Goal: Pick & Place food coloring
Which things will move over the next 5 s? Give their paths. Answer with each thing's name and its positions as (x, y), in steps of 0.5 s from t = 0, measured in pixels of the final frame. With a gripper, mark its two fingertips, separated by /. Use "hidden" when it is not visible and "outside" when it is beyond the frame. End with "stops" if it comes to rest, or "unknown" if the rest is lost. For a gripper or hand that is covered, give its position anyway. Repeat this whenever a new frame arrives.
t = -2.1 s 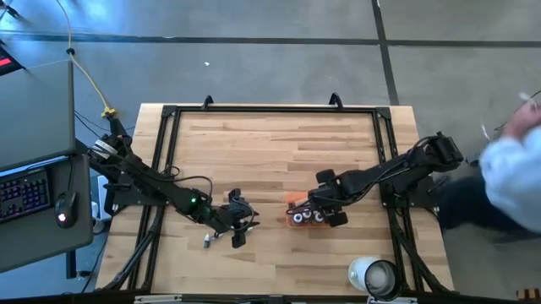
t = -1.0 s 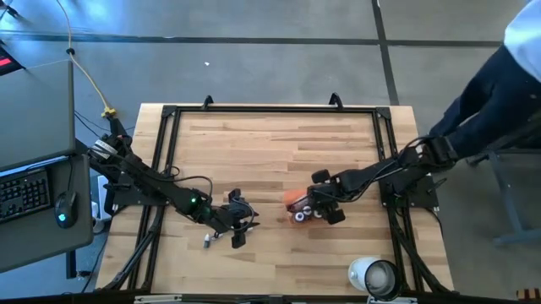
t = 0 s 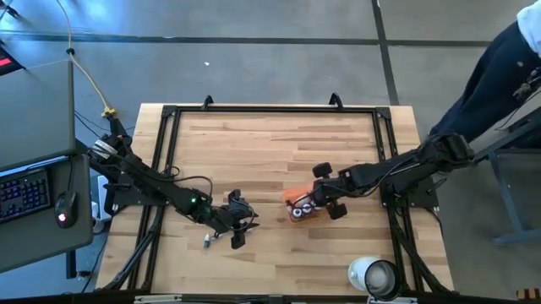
large red food coloring bottle: (303, 202) (302, 201) (301, 203) (302, 200) (303, 199) (303, 199) (303, 200) (307, 190) (314, 196) (320, 202) (325, 206)
robot's right gripper: (316, 194)/(316, 194) (315, 199)/(311, 192) (315, 200)/(313, 197) (314, 194)/(313, 192) (315, 188)/(314, 186) (316, 193)/(315, 191) (315, 191)/(314, 190) (317, 180)/(316, 180) (328, 182)/(326, 183) (330, 197)/(328, 198) (330, 198)/(328, 200)

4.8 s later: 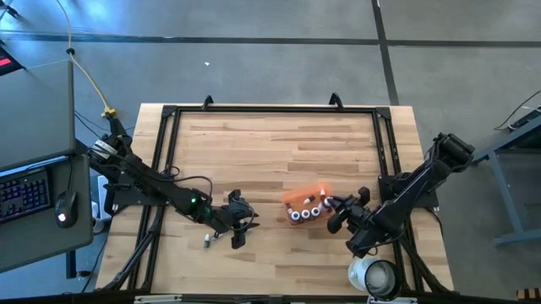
robot's left gripper: (259, 217)/(260, 225) (259, 217)/(260, 225) (260, 214)/(261, 222) (262, 221)/(262, 230) (249, 222)/(251, 230) (248, 230)/(249, 238) (247, 224)/(248, 232) (238, 221)/(241, 228) (237, 221)/(240, 228) (238, 224)/(241, 231) (241, 226)/(243, 231)
robot's right gripper: (330, 197)/(327, 199) (329, 199)/(325, 202) (329, 184)/(325, 183) (335, 173)/(335, 167) (324, 166)/(325, 161) (318, 147)/(319, 142) (320, 146)/(322, 142) (320, 138)/(324, 130) stops

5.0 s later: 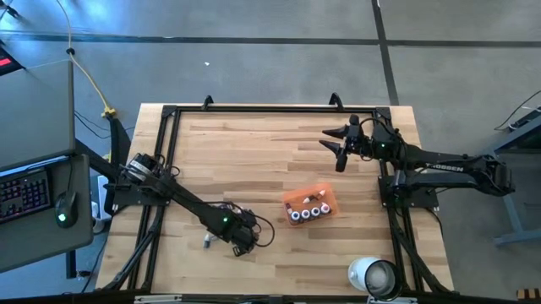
robot's left gripper: (241, 226)/(243, 231) (276, 203)/(277, 208) (301, 194)/(301, 199) (299, 201)/(299, 206) (301, 199)/(300, 206) (268, 194)/(267, 203) (234, 198)/(235, 207) (236, 214)/(239, 223) (231, 208)/(236, 215) (238, 210)/(244, 215) (237, 211)/(243, 216)

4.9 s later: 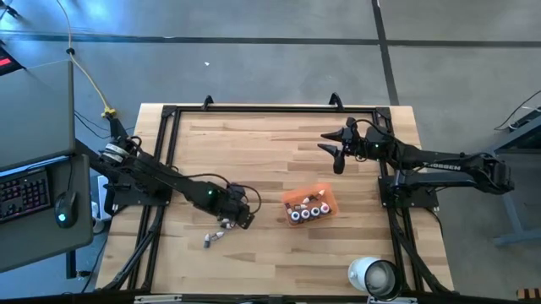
small olive food coloring bottle: hidden hidden hidden (254, 206) hidden hidden (294, 199) stops
robot's left gripper: (237, 209)/(244, 214) (236, 216)/(243, 220) (237, 214)/(243, 218) (243, 212)/(246, 214) (273, 190)/(275, 194) (293, 195)/(294, 199) (291, 197)/(292, 202) (285, 193)/(286, 202) (247, 212)/(247, 221) (230, 214)/(233, 223) (232, 216)/(234, 224)

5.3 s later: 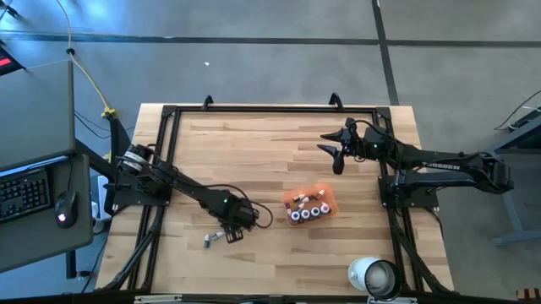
robot's left gripper: (232, 215)/(235, 223) (261, 215)/(262, 218) (299, 193)/(300, 197) (301, 199)/(301, 204) (304, 196)/(304, 204) (262, 179)/(262, 187) (232, 201)/(234, 209) (222, 216)/(226, 223) (223, 217)/(228, 223) (221, 215)/(225, 221) (219, 214)/(223, 220)

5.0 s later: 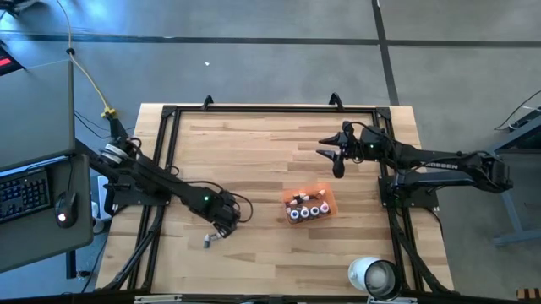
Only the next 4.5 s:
small brown food coloring bottle: hidden hidden hidden hidden (292, 188) (300, 198) (301, 201) (302, 203) (302, 203) hidden
robot's left gripper: (219, 214)/(223, 220) (219, 214)/(223, 220) (234, 212)/(236, 214) (280, 184)/(281, 187) (296, 188)/(297, 192) (300, 196)/(301, 200) (299, 196)/(300, 203) (237, 206)/(240, 212) (215, 231)/(219, 238) (205, 214)/(209, 221)
robot's right gripper: (316, 150)/(318, 142) (315, 150)/(318, 142) (315, 150)/(317, 142) (315, 150)/(317, 141) (315, 150)/(317, 141) (315, 150)/(317, 142) (315, 150)/(317, 142) (316, 151)/(318, 142) (312, 162)/(312, 154) (274, 201)/(272, 191)

